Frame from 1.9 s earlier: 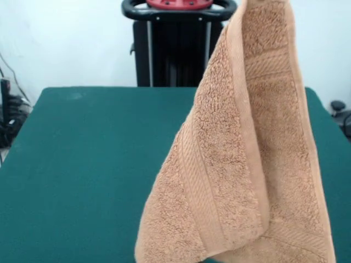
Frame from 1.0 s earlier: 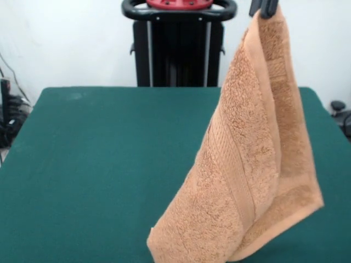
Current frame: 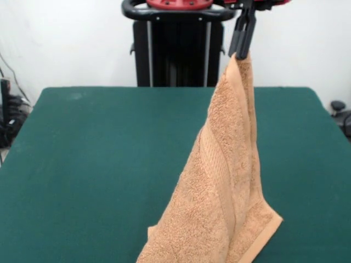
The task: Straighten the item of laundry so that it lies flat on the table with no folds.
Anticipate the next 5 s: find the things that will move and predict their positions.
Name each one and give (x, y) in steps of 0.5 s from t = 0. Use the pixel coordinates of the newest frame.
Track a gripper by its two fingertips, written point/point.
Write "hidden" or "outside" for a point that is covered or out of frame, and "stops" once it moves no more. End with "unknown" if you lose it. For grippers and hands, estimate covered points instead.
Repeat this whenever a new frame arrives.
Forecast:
orange towel: (218, 188) (229, 178) (237, 175) (239, 174) (236, 176) (238, 177) (244, 181) (248, 179) (260, 155) (264, 146) (263, 150)
gripper: (234, 57)/(234, 57) (265, 42)/(265, 42) (304, 34)/(304, 34) (290, 46)/(290, 46) (267, 58)/(267, 58) (260, 65)/(260, 65) (280, 88)/(280, 88) (294, 103)/(294, 103) (319, 86)/(319, 86) (315, 67)/(315, 67) (294, 81)/(291, 70)

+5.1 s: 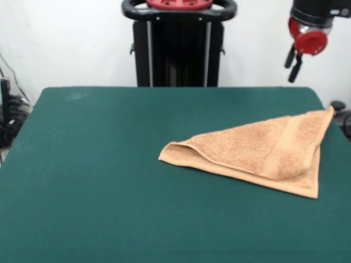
gripper: (289, 81)/(286, 70) (269, 67)/(267, 58) (240, 39)/(239, 34) (219, 26)/(218, 24) (230, 44)/(226, 41) (255, 96)/(246, 87) (273, 155)/(262, 140) (298, 197)/(286, 179) (322, 199)/(308, 181) (330, 187)/(315, 170) (309, 179)/(297, 163)

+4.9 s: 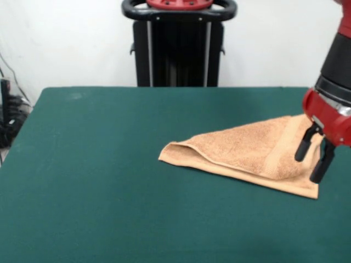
gripper: (312, 179)/(300, 163) (300, 183)/(290, 167) (296, 185)/(286, 171) (288, 181)/(279, 167) (286, 174)/(278, 160) (284, 171)/(277, 157) (286, 177)/(278, 164) (278, 184)/(272, 171) (273, 180)/(267, 167) (262, 174)/(257, 162) (264, 175)/(261, 166)

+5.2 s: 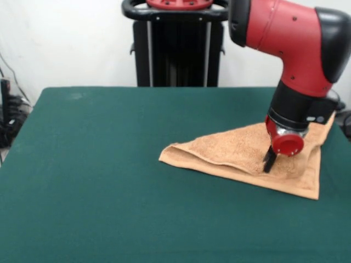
orange towel: (262, 153) (262, 153) (261, 151) (257, 142) (256, 129) (256, 120) (257, 125) (257, 127) stops
gripper: (263, 170)/(263, 170) (263, 169)/(263, 169) (264, 142)/(264, 142) (247, 104)/(247, 104) (244, 77)/(244, 77) (242, 66)/(242, 66) (229, 82)/(229, 82) (221, 93)/(221, 93) (220, 92)/(220, 90) (222, 93)/(220, 84) (226, 93)/(224, 84)

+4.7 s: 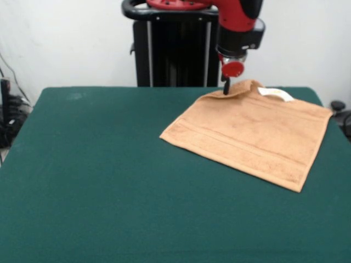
orange towel: (256, 129) (256, 129) (256, 129) (254, 127) (254, 127) (254, 127) (254, 127) (254, 127) (254, 127) (253, 127) (249, 127)
gripper: (223, 93)/(222, 83) (228, 94)/(226, 84) (234, 92)/(231, 83) (234, 85)/(232, 76) (229, 93)/(227, 84) (225, 101)/(223, 93) (218, 107)/(216, 99) (201, 117)/(200, 107) (193, 125)/(193, 115) (192, 125)/(192, 116) (190, 126)/(188, 116)

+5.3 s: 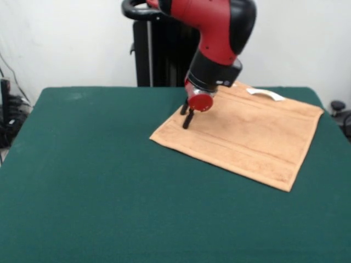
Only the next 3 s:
orange towel: (244, 128) (220, 129) (211, 130) stops
gripper: (183, 126)/(182, 116) (158, 127)/(158, 117) (146, 127)/(147, 118) (136, 119)/(137, 111) (151, 114)/(151, 107) (149, 102)/(147, 95) (141, 96)/(139, 88)

